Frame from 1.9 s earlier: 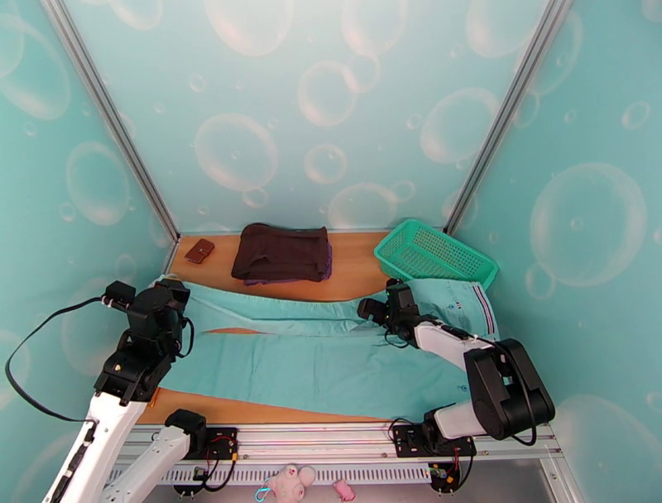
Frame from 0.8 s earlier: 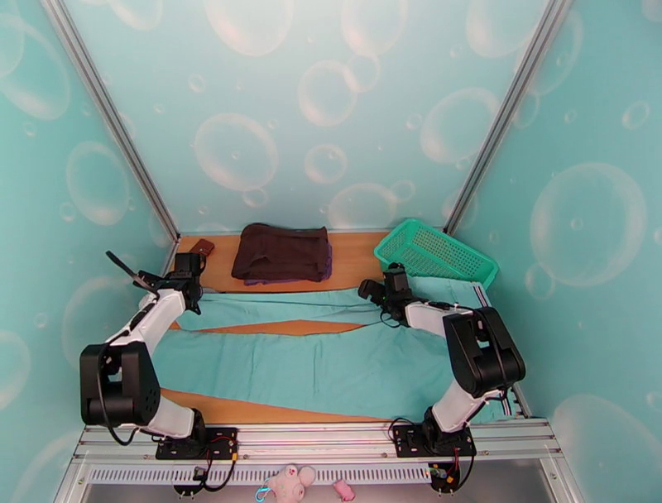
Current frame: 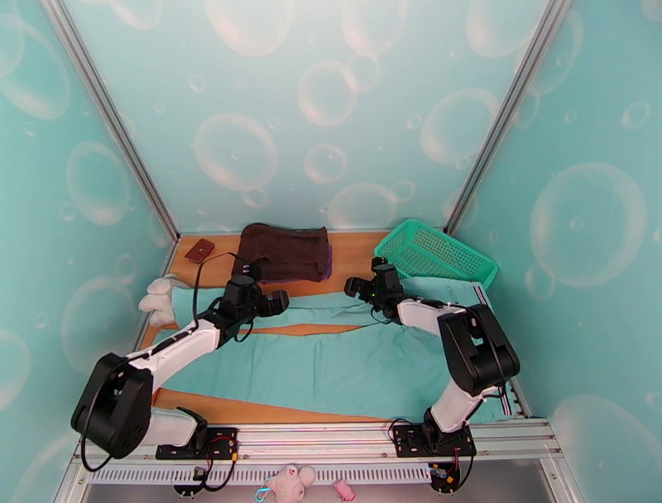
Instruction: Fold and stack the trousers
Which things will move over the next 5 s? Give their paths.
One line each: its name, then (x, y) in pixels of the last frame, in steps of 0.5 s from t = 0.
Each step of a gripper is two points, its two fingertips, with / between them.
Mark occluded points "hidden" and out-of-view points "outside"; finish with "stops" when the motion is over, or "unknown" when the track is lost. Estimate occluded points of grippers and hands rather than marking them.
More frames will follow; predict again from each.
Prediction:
left gripper: (284, 294)/(288, 305) (290, 312)/(292, 321) (276, 315)/(279, 325) (264, 296)/(268, 308) (219, 256)/(226, 267) (199, 273)/(207, 279) (197, 280)/(204, 284) (193, 276)/(200, 280) (197, 278)/(204, 284) stops
right gripper: (349, 280)/(345, 291) (346, 279)/(343, 289) (350, 276)/(347, 285) (346, 267)/(343, 278) (358, 258)/(354, 271) (365, 273)/(362, 286) (367, 276)/(364, 289) (371, 275)/(368, 287) stops

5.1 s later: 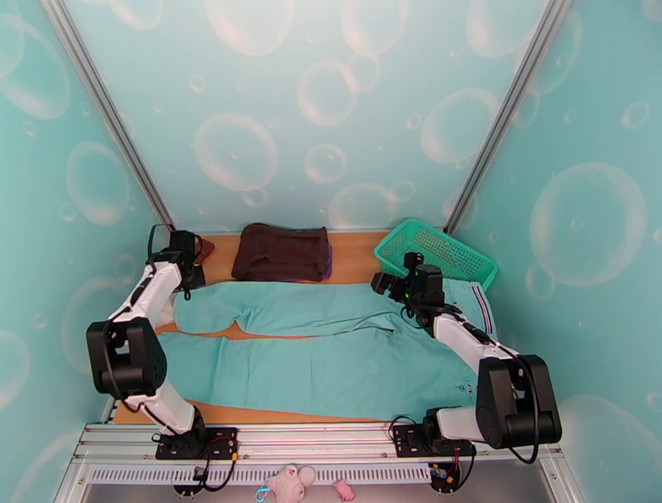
left gripper: (197, 278)/(204, 284) (204, 280)/(211, 286) (208, 287)/(211, 289) (203, 272)/(206, 275) (209, 283)/(212, 286) (210, 287)/(215, 292) (208, 283)/(213, 288) (210, 280)/(213, 284) (201, 275)/(204, 278) stops
right gripper: (374, 275)/(371, 288) (374, 275)/(371, 288) (374, 275)/(371, 288) (374, 275)/(371, 288) (374, 275)/(371, 288) (374, 275)/(371, 288) (374, 276)/(371, 289) (390, 275)/(385, 286) (425, 270)/(417, 281) (462, 269)/(453, 278) (492, 273)/(482, 279)

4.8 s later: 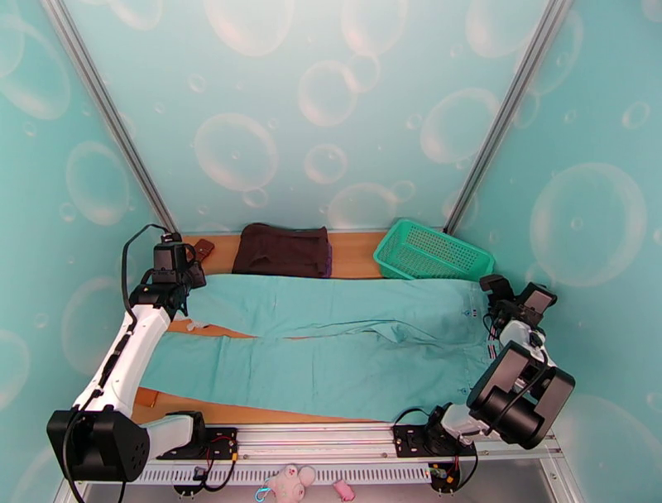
teal trousers: (334, 345) (334, 345) (334, 343) (334, 341) (332, 338) (330, 340) (328, 348) (326, 357) (326, 363) (329, 366) (331, 368)
left gripper: (201, 275)/(204, 278) (202, 276)/(205, 279) (201, 276)/(204, 279) (201, 276)/(204, 279) (177, 279)/(180, 282) (158, 285)/(161, 288) (154, 295)/(158, 297) (151, 305)/(154, 307) (142, 315)/(145, 316) (139, 324)/(145, 325) (145, 320)/(156, 322)
right gripper: (491, 275)/(481, 282) (493, 269)/(483, 274) (493, 270)/(486, 274) (492, 271)/(489, 273) (492, 272)/(489, 274) (494, 283)/(491, 285) (499, 310)/(495, 311) (504, 337)/(500, 337) (514, 354)/(510, 354) (523, 363)/(516, 362) (526, 350)/(513, 349)

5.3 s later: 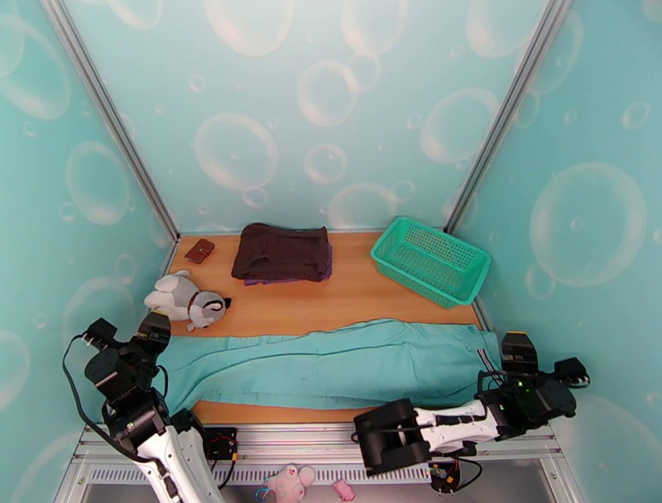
left gripper: (151, 313)/(167, 316) (209, 320)/(219, 326) (267, 327)/(271, 336) (302, 329)/(301, 341) (293, 330)/(292, 344) (271, 339)/(274, 354) (268, 338)/(271, 353) (266, 337)/(269, 351) (257, 331)/(261, 344) (247, 324)/(253, 337) (240, 320)/(246, 332)
right gripper: (524, 333)/(508, 333) (465, 325)/(454, 329) (406, 317)/(400, 325) (363, 308)/(361, 319) (337, 322)/(335, 335) (305, 366)/(304, 380) (307, 371)/(303, 384) (310, 371)/(306, 385) (303, 364)/(303, 377) (295, 357)/(299, 370) (293, 349)/(299, 363)

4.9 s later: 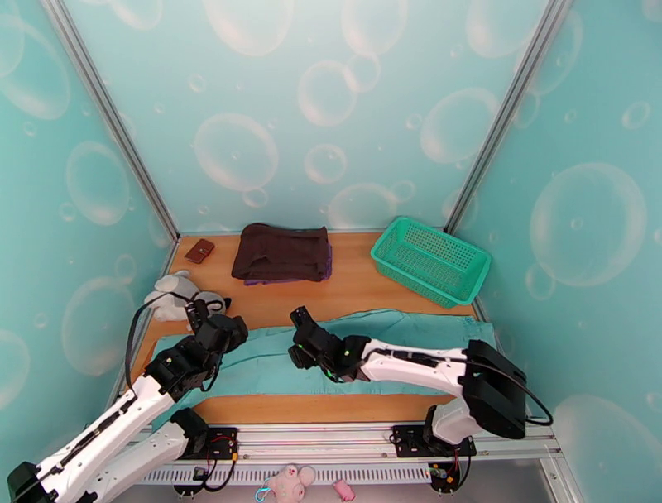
teal trousers: (333, 358) (346, 357) (359, 355) (372, 354) stops
left gripper: (240, 319)/(246, 331) (242, 323)/(248, 334) (244, 327)/(249, 337) (246, 331)/(250, 341) (241, 334)/(245, 343) (236, 337)/(240, 345) (233, 339)/(237, 347) (235, 339)/(238, 343) (248, 321)/(250, 325) (248, 301)/(250, 305) (244, 300)/(247, 305)
right gripper: (290, 351)/(296, 364) (309, 344)/(313, 356) (328, 336)/(330, 348) (348, 329)/(348, 341) (346, 325)/(346, 337) (344, 322)/(344, 334) (342, 319)/(342, 331) (341, 320)/(341, 332) (339, 321)/(340, 333) (338, 322)/(339, 334) (333, 322)/(334, 334)

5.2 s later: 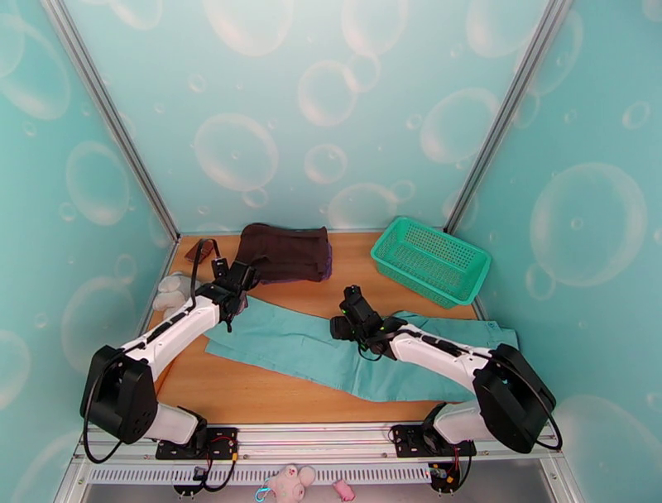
left gripper: (243, 300)/(246, 305) (258, 318)/(260, 328) (253, 334)/(259, 345) (248, 328)/(254, 338) (247, 327)/(253, 337) (246, 326)/(252, 336) (244, 326)/(250, 337) (241, 327)/(248, 338) (242, 326)/(248, 336) (246, 323)/(252, 333) (247, 327)/(253, 337)
right gripper: (331, 322)/(332, 334) (331, 328)/(332, 341) (318, 329)/(318, 341) (326, 330)/(326, 341) (306, 355)/(310, 367) (292, 370)/(299, 382) (293, 365)/(299, 378) (295, 366)/(302, 379) (299, 367)/(307, 381) (304, 370)/(312, 384) (308, 373)/(315, 386)

